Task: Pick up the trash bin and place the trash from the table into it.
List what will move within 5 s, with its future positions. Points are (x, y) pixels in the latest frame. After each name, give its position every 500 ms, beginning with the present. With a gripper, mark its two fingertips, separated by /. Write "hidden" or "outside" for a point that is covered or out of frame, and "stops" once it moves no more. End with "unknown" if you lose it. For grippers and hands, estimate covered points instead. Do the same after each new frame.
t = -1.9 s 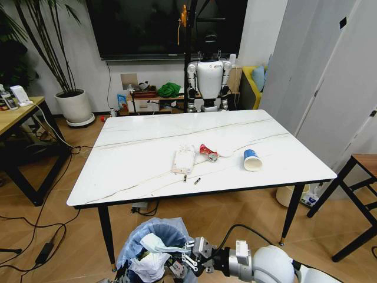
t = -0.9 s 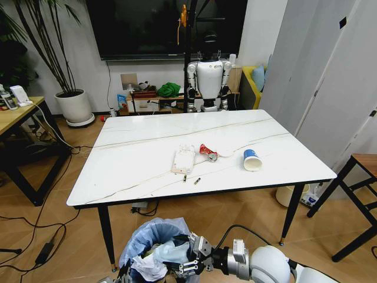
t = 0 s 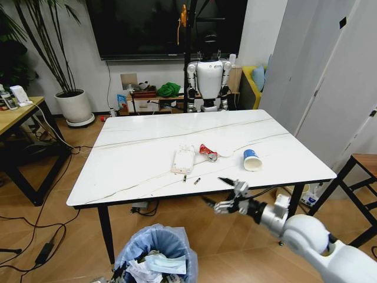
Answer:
light blue face mask: (166, 264) (161, 268) (162, 273) (163, 275) (163, 273) (163, 271) (163, 270) (164, 270) (164, 269) (165, 266) (165, 263)
small black and gold battery: (197, 181) (197, 181) (197, 181) (197, 181) (197, 181) (197, 181) (198, 181) (200, 180) (201, 179) (193, 178) (183, 176)
left gripper: (124, 263)/(128, 266) (119, 261)/(123, 264) (121, 261)/(125, 264) (123, 261)/(127, 264) (122, 261)/(126, 264) (122, 261)/(126, 264) (122, 260)/(126, 263) (122, 260)/(126, 262) (122, 259)/(126, 262) (123, 257)/(127, 260) (124, 254)/(127, 257)
right gripper: (201, 198)/(218, 177) (212, 189)/(230, 173) (208, 189)/(226, 174) (200, 186)/(218, 174) (193, 183)/(209, 174) (186, 179)/(201, 174) (189, 179)/(200, 176) (193, 180)/(201, 177) (198, 181)/(202, 178) (192, 180)/(195, 178) (183, 179)/(186, 177)

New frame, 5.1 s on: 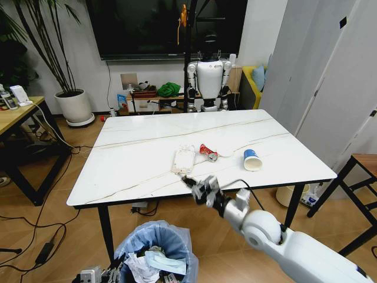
trash bin with blue liner: (156, 258) (155, 255) (156, 254) (158, 254) (166, 256) (168, 256) (166, 256) (165, 254) stops
light blue face mask: (166, 262) (164, 259) (165, 258) (166, 256) (173, 256) (174, 254) (173, 253) (172, 251) (171, 251) stops
small black and gold battery: (181, 176) (164, 227) (160, 243) hidden hidden hidden hidden hidden hidden hidden hidden
small black and gold battery: (185, 178) (185, 178) (185, 178) (185, 178) (185, 178) (185, 178) (185, 178) (185, 178) (185, 178) (184, 178) (172, 188)
left gripper: (124, 254)/(127, 256) (122, 252)/(125, 255) (123, 251)/(127, 254) (126, 250)/(129, 253) (134, 250)/(137, 253) (135, 249)/(138, 252) (133, 248)/(137, 251) (132, 247)/(135, 250) stops
right gripper: (181, 179)/(184, 177) (164, 229)/(166, 225) (160, 245)/(161, 241) (166, 246)/(171, 220) (182, 208)/(196, 184) (184, 186)/(203, 173) (177, 185)/(193, 178) (177, 182)/(190, 177) (179, 180)/(188, 176) (182, 179)/(186, 177) (172, 189)/(174, 187)

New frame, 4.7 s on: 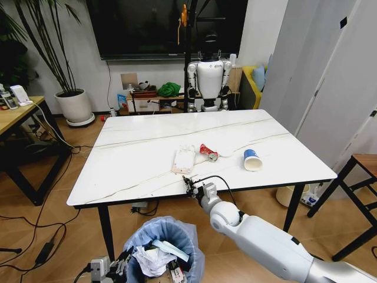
light blue face mask: (171, 250) (170, 248) (170, 247) (170, 247) (171, 247) (168, 246) (164, 248) (168, 248) (170, 245) (168, 243) (167, 242)
small black and gold battery: (184, 178) (164, 194) hidden hidden hidden hidden hidden hidden hidden hidden hidden
left gripper: (131, 246)/(134, 249) (131, 245)/(134, 248) (131, 244)/(134, 247) (131, 244)/(134, 247) (131, 244)/(134, 247) (128, 243)/(131, 246) (123, 247)/(126, 250) (127, 246)/(130, 249) (130, 244)/(133, 246) (128, 242)/(131, 244) (127, 241)/(130, 244)
right gripper: (183, 179)/(186, 177) (164, 196)/(166, 193) (166, 196)/(171, 191) (181, 185)/(191, 177) (195, 174)/(211, 163) (219, 164)/(238, 155) (224, 162)/(244, 157) (219, 161)/(239, 154) (211, 160)/(229, 153) (203, 160)/(220, 154) (199, 158)/(215, 152)

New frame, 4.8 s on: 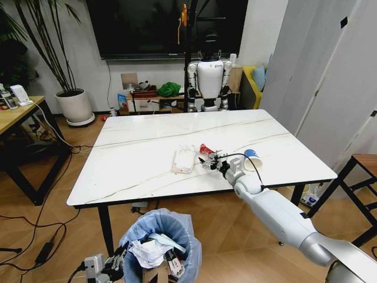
crushed red soda can: (208, 153) (208, 153) (208, 153) (208, 153) (208, 152) (209, 151) (213, 143) (202, 157) (192, 187) (184, 220) (178, 238)
right gripper: (199, 157)/(215, 152) (200, 158)/(215, 153) (201, 158)/(216, 153) (202, 158)/(216, 153) (203, 156)/(216, 153) (204, 154)/(216, 152) (208, 147)/(221, 145) (198, 164)/(209, 159) (189, 196)/(199, 188) (182, 230)/(191, 218) (179, 247)/(186, 226)

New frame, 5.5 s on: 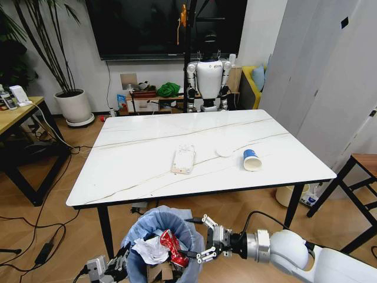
trash bin with blue liner: (163, 245) (159, 246) (157, 247) (156, 247) (155, 248) stops
light blue face mask: (168, 242) (165, 243) (163, 243) (162, 244) (161, 245) stops
crushed red soda can: (174, 248) (169, 250) (166, 251) (165, 251) (164, 252) stops
clear plastic package: (184, 160) (184, 160) (184, 160) (184, 160) (184, 160) (184, 160) (184, 160) (183, 160) (180, 159) (177, 158) (176, 155)
left gripper: (129, 242)/(132, 245) (125, 244)/(128, 247) (122, 245)/(125, 248) (121, 244)/(124, 247) (120, 245)/(123, 248) stops
right gripper: (177, 251)/(184, 220) (175, 200)/(189, 181) (179, 167)/(197, 158) (186, 163)/(205, 158) (184, 163)/(202, 158) (182, 163)/(200, 158) (180, 163)/(197, 158) (176, 164)/(194, 159) (177, 165)/(190, 162) (178, 165)/(184, 163) (179, 165)/(182, 164)

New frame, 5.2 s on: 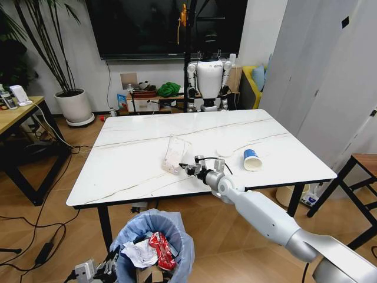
trash bin with blue liner: (153, 248) (154, 248) (153, 247) (152, 245) (153, 239) (157, 232) (157, 230) (156, 230) stops
light blue face mask: (160, 244) (161, 244) (160, 243) (159, 239) (160, 232) (163, 224) (163, 222) (162, 222) stops
crushed red soda can: (162, 251) (163, 250) (162, 249) (162, 245) (162, 236) (164, 228) (165, 226) (164, 225) (163, 224) stops
clear plastic package: (176, 154) (172, 151) (170, 147) (171, 147) (173, 149) (173, 150) (167, 150) (164, 149) (159, 152) (151, 159) (141, 171)
left gripper: (118, 245)/(121, 248) (120, 245)/(123, 248) (119, 244)/(122, 247) (119, 242)/(121, 245) (119, 235)/(122, 238) (123, 226)/(126, 228) (124, 224)/(127, 226) (123, 224)/(127, 226) stops
right gripper: (179, 165)/(181, 163) (177, 159)/(178, 157) (176, 155)/(178, 153) (177, 155)/(179, 153) (179, 156)/(180, 154) (179, 157)/(181, 155) (174, 158)/(176, 156) (172, 157)/(174, 155) (168, 161)/(170, 159) (161, 168)/(163, 166) (153, 180)/(155, 178)

